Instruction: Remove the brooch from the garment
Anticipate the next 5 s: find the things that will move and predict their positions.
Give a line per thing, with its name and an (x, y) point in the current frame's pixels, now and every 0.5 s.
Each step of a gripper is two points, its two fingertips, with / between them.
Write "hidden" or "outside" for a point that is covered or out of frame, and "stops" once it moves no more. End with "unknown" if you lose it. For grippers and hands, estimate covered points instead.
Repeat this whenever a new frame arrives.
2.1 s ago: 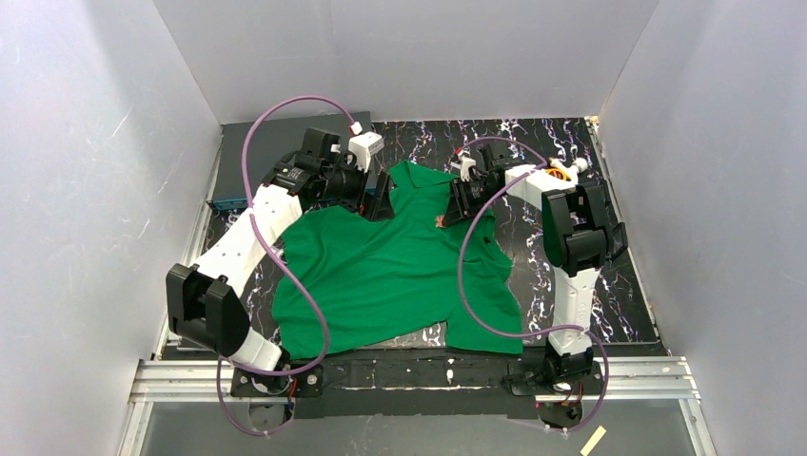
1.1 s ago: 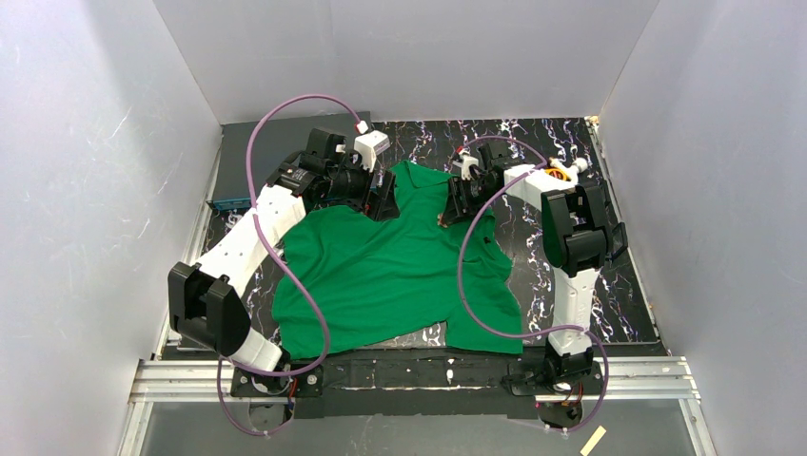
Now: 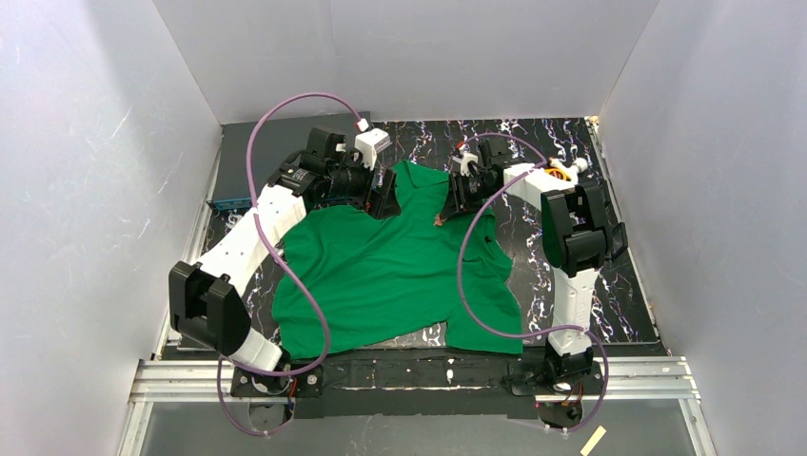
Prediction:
robot's left gripper: (379, 193)/(402, 211) (391, 202)/(409, 223) (415, 213)/(422, 232) (427, 225)/(430, 235) (433, 222)/(435, 231) (437, 220)/(438, 226) (439, 222)/(439, 222) (438, 221)/(438, 223) (435, 217)/(438, 227) stops

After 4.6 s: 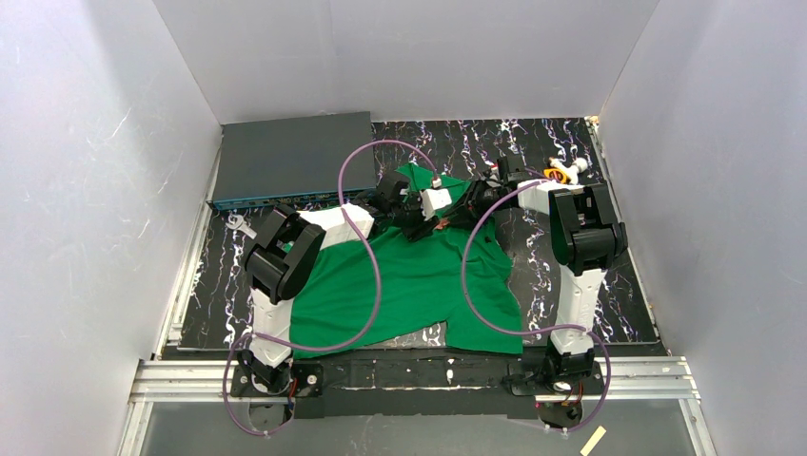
small gold-orange brooch: (441, 224) (440, 221) (439, 219) hidden hidden hidden hidden hidden (446, 208) stops
robot's left gripper: (431, 220)/(435, 231) (431, 216)/(435, 229) (428, 216)/(432, 235) (432, 214)/(434, 222) (433, 212)/(436, 223) (436, 216)/(438, 226) (438, 220)/(438, 221) (439, 219)/(439, 219) (444, 212)/(444, 212) stops
robot's right gripper: (443, 215)/(448, 222) (445, 217)/(445, 217) (443, 215)/(443, 215) (443, 216)/(443, 216) (444, 216)/(444, 216) (444, 217)/(444, 217) (445, 216)/(446, 217) (446, 203)/(453, 221) (459, 187)/(467, 202) (456, 188)/(463, 195) (447, 196)/(453, 200)

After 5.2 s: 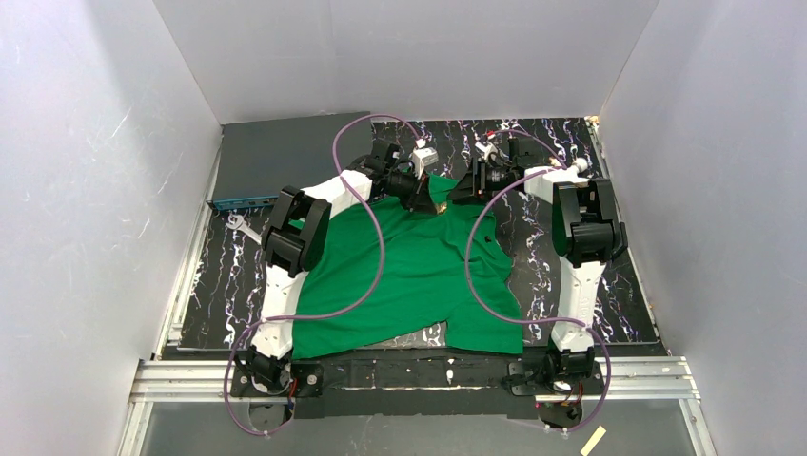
robot's right gripper: (447, 196)/(453, 201) (442, 200)/(447, 203) (443, 205)/(446, 208) (442, 206)/(445, 208) (441, 208)/(444, 209) (441, 210)/(443, 210) (438, 207)/(441, 208) (438, 211)/(440, 211) (439, 215)/(445, 216) (447, 216)/(455, 219) (453, 217)/(460, 221)

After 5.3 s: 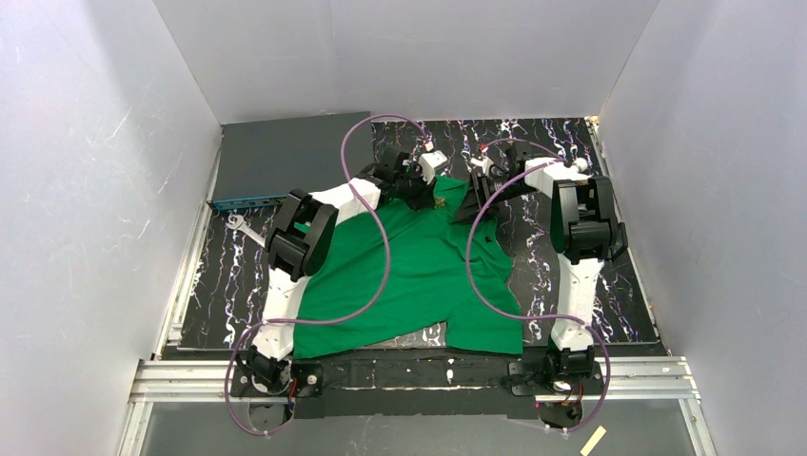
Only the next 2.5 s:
small gold-orange brooch: (439, 202) (432, 180) (429, 181) (426, 182) (422, 194) (419, 205)
robot's left gripper: (436, 200)/(436, 200) (430, 179)/(430, 179) (429, 154)/(429, 154) (420, 181)/(420, 181) (414, 202)/(414, 202) (414, 206)/(414, 206)
robot's right gripper: (454, 218)/(462, 221) (457, 214)/(465, 217) (474, 176)/(483, 171) (438, 183)/(447, 168) (420, 214)/(424, 194) (427, 223)/(429, 202)

